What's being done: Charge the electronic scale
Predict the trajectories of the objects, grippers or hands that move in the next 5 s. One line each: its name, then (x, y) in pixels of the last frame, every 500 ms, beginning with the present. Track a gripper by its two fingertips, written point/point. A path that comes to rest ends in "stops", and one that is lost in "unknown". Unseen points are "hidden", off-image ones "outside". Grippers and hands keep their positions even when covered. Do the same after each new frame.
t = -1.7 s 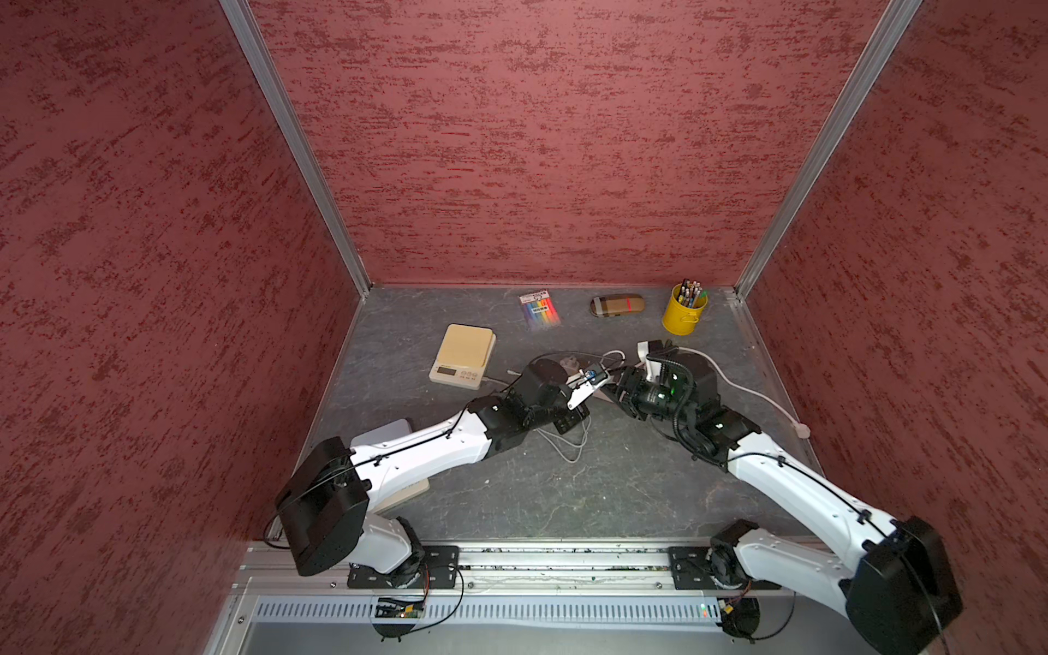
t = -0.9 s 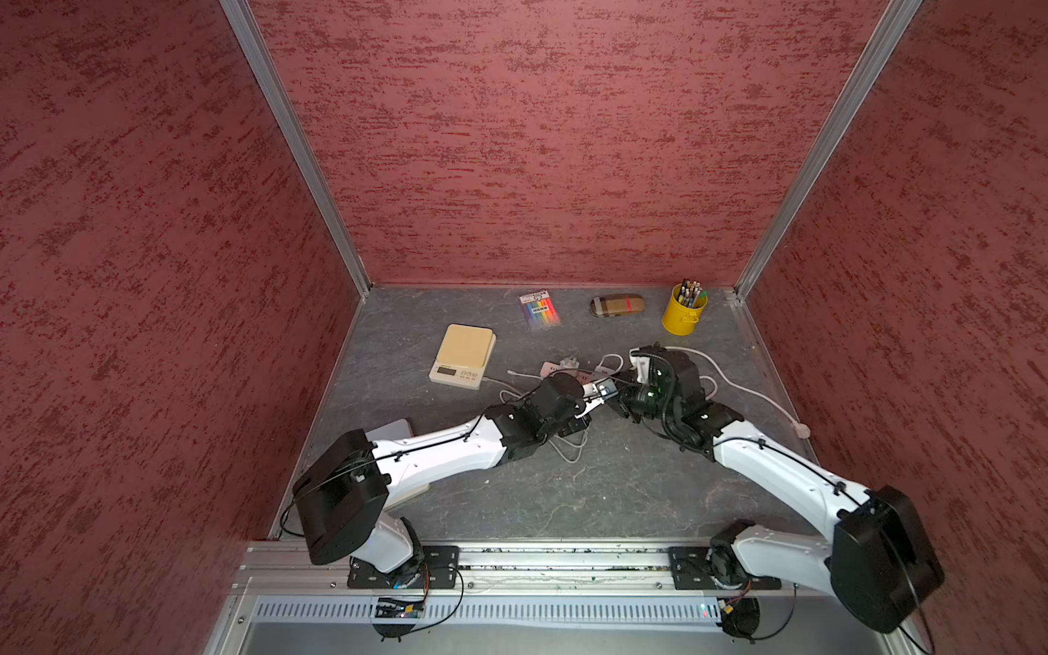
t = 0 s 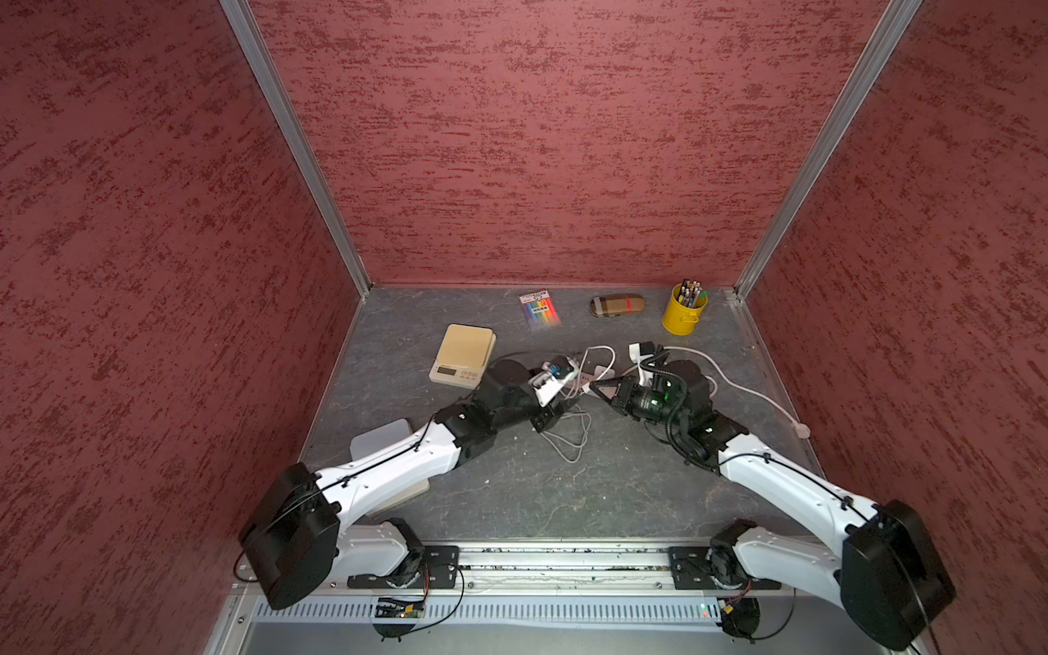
robot's left gripper: (562, 379)/(577, 400) (564, 388)/(572, 399) (567, 386)/(569, 390) (568, 388)/(569, 391) (568, 390)/(569, 392) (568, 392)/(568, 393) (568, 393)/(568, 394) (559, 380)/(565, 389) (553, 369)/(563, 377) (546, 360)/(558, 365) (543, 359)/(555, 362)
robot's right gripper: (590, 384)/(591, 385) (582, 378)/(582, 377) (575, 386)/(576, 385) (573, 385)/(573, 385) (574, 381)/(574, 381) (572, 382)/(575, 378) (568, 381)/(568, 381) (589, 356)/(590, 355) (602, 369)/(603, 368) stops

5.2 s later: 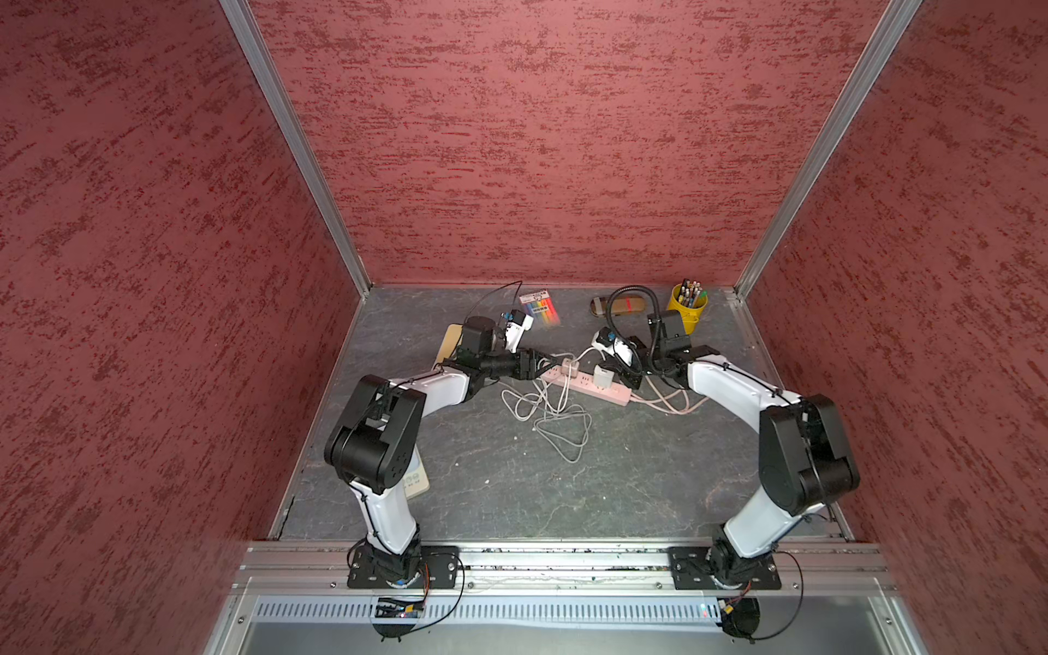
robot's left gripper: (544, 358)/(556, 360) (541, 359)/(553, 361) (539, 361)/(552, 363) (535, 363)/(548, 365) (534, 364)/(547, 366) (532, 364)/(545, 366) (525, 350)/(541, 356) (593, 367)/(608, 389) (610, 363)/(622, 382) (613, 369)/(613, 370) (584, 351)/(585, 352)
robot's right gripper: (601, 365)/(602, 364) (605, 367)/(605, 366) (604, 367)/(604, 366) (603, 367)/(603, 366) (604, 368)/(604, 367) (605, 365)/(605, 364) (614, 335)/(615, 334) (632, 347)/(633, 348) (618, 360)/(619, 361) (616, 362)/(617, 364) (608, 346)/(617, 355)

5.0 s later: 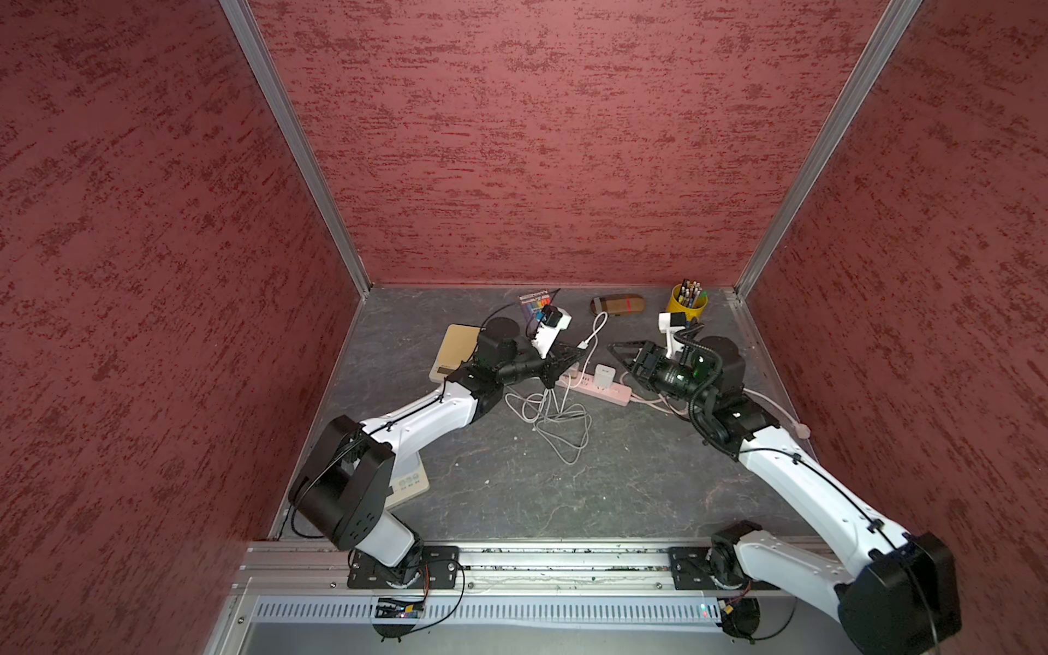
robot's left gripper: (584, 351)/(585, 352) (589, 361)/(589, 361) (586, 368)/(587, 369) (577, 369)/(589, 383) (551, 371)/(565, 384) (546, 368)/(561, 380) stops
robot's right gripper: (608, 346)/(617, 355) (594, 346)/(598, 349) (585, 349)/(585, 349) (584, 351)/(585, 351) (612, 334)/(613, 334) (612, 352)/(612, 351) (610, 349)/(611, 349) (607, 352)/(608, 352) stops

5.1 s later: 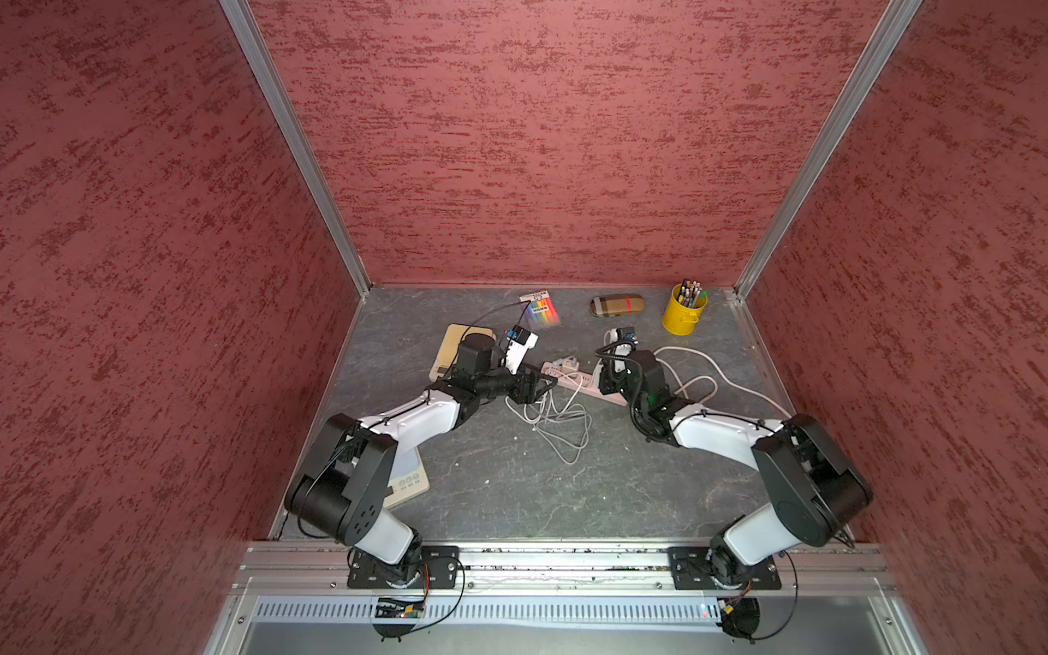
robot's left gripper: (540, 370)/(555, 380) (539, 372)/(555, 382) (535, 370)/(550, 380) (531, 365)/(547, 376) (524, 365)/(540, 375) (487, 387)/(506, 385) (483, 418)/(501, 412) (488, 433)/(505, 427) (504, 403)/(517, 397) (505, 391)/(520, 383) (493, 390)/(507, 381)
robot's right gripper: (602, 359)/(603, 358) (603, 363)/(604, 363) (603, 365)/(604, 365) (595, 367)/(608, 366) (596, 346)/(618, 346) (571, 401)/(589, 397) (551, 440)/(563, 435) (579, 447)/(580, 447) (568, 426)/(577, 423) (545, 424)/(558, 419) (502, 428)/(517, 421)

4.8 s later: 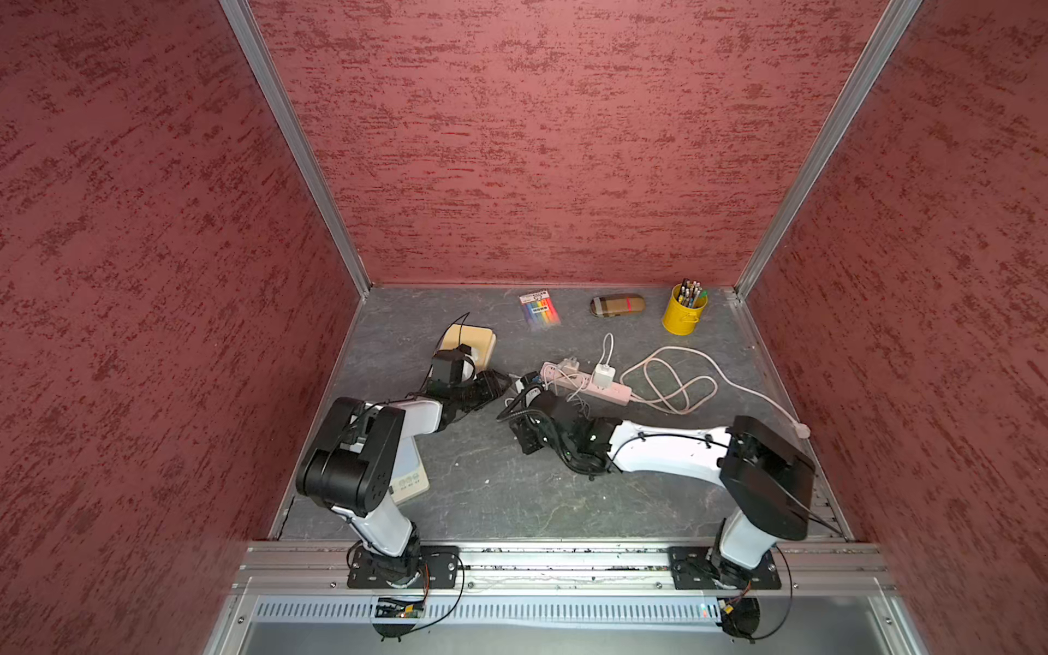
robot's left gripper: (496, 390)/(511, 381) (491, 392)/(505, 382) (488, 390)/(502, 380) (471, 386)/(487, 376) (464, 394)/(481, 386) (480, 403)/(500, 407) (481, 425)/(492, 440) (484, 422)/(492, 433) (492, 435)/(492, 436) (501, 416)/(502, 417) (507, 420)/(507, 421)
robot's right gripper: (511, 423)/(523, 418) (507, 426)/(526, 418) (517, 419)/(528, 414) (530, 466)/(539, 454) (516, 428)/(528, 410) (547, 398)/(560, 387) (561, 383)/(577, 373) (569, 385)/(585, 375) (570, 386)/(587, 375) (536, 406)/(546, 381) (508, 417)/(510, 399)

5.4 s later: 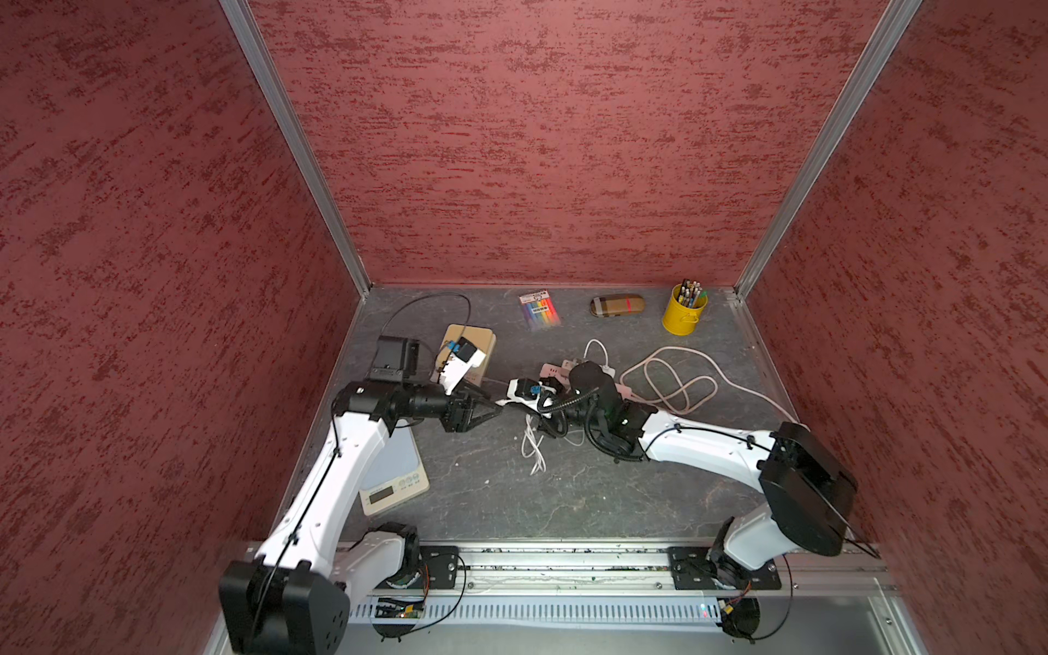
white charging cable: (549, 421) (549, 421) (547, 421) (546, 419) (543, 418) (541, 419) (540, 423) (548, 446) (552, 454) stops
robot's left gripper: (490, 397)/(500, 410) (496, 384)/(503, 384) (503, 387)/(507, 385) (503, 386)/(503, 386) (501, 386)/(502, 386) (501, 388)/(502, 388) (441, 397)/(462, 380) (353, 463)/(375, 423) (402, 435)/(426, 404) (372, 433)/(399, 398) (376, 474)/(394, 433)
robot's right gripper: (507, 404)/(508, 403) (511, 400)/(511, 399) (512, 397)/(512, 396) (510, 398)/(515, 390) (509, 393)/(513, 385) (504, 393)/(506, 388) (496, 399)/(496, 398) (500, 434)/(501, 433) (504, 446)/(504, 445) stops

